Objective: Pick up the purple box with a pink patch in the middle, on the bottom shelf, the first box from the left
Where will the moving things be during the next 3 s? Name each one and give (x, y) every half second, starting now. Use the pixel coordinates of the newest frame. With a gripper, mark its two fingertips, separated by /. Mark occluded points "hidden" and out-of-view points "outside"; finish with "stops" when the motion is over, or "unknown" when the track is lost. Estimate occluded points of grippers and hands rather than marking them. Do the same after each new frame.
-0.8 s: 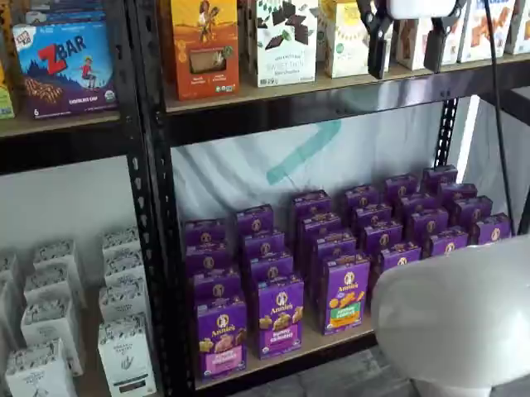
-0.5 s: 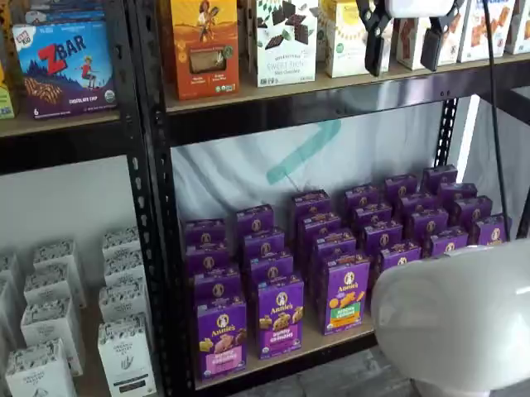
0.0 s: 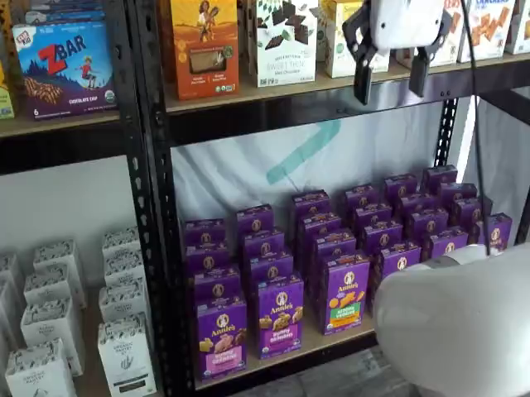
white gripper with black fingers: (364, 104)/(417, 97) (343, 160)/(393, 153) (321, 215)/(369, 208) (300, 268)/(345, 259) (282, 310)/(326, 301) (266, 337)/(309, 328) (257, 347)/(298, 337)

